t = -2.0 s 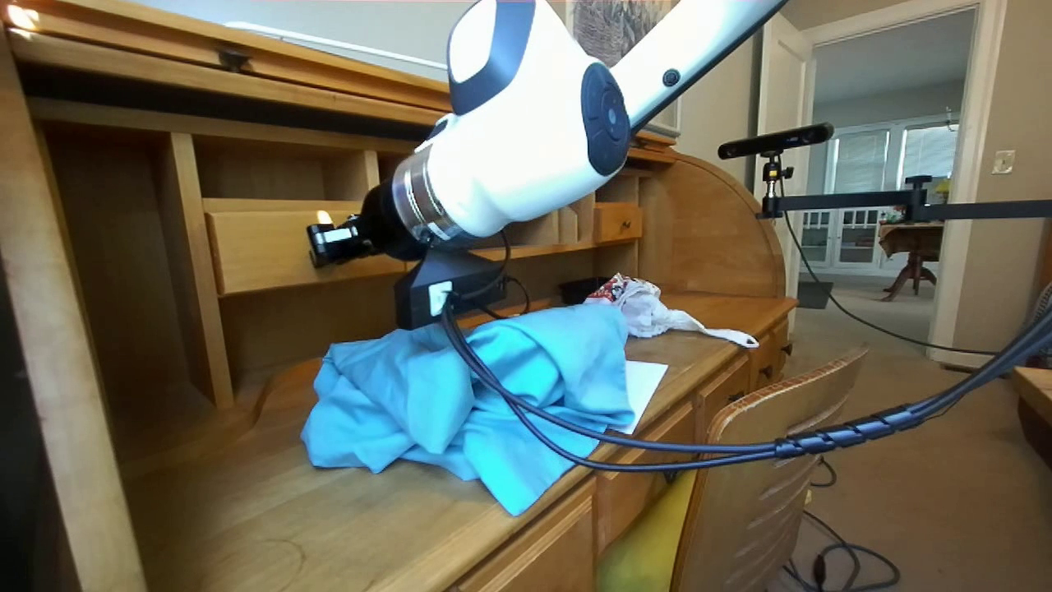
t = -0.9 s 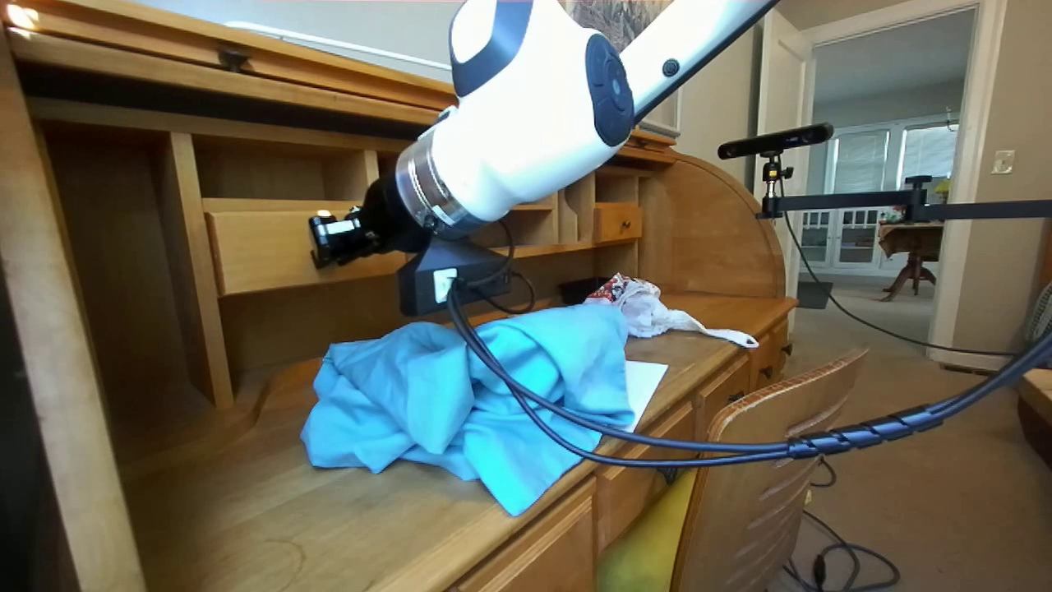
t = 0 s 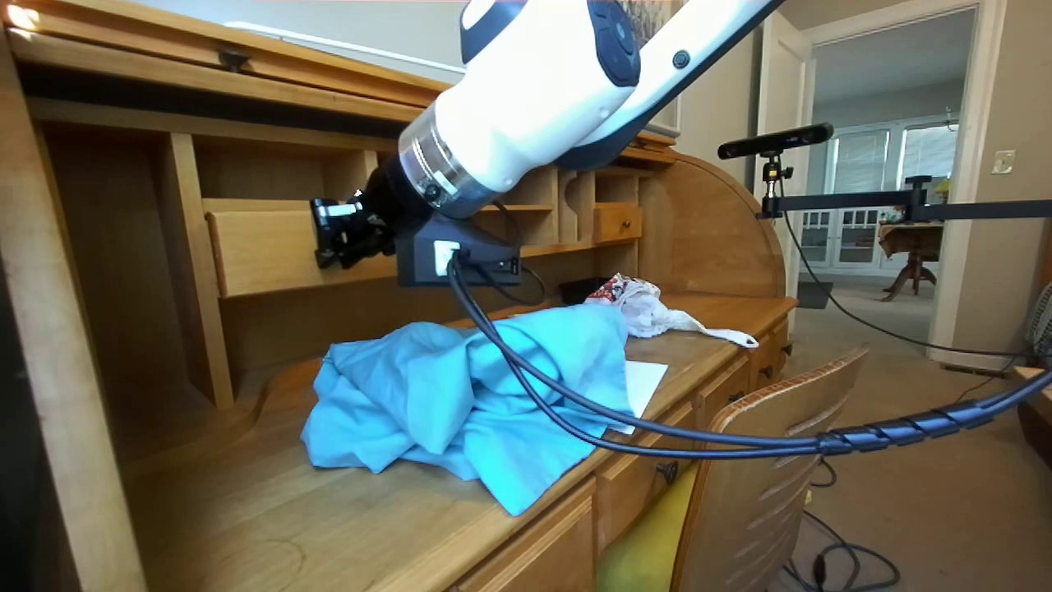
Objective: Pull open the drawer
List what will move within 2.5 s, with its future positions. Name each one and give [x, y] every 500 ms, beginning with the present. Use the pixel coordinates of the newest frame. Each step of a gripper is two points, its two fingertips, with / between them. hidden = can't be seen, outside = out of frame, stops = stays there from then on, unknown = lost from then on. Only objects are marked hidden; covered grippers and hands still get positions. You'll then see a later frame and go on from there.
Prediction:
gripper: [339, 262]/[320, 262] [339, 264]/[320, 264] [345, 257]/[299, 257] [355, 207]/[277, 206] [386, 181]/[311, 182] [376, 140]/[290, 132]

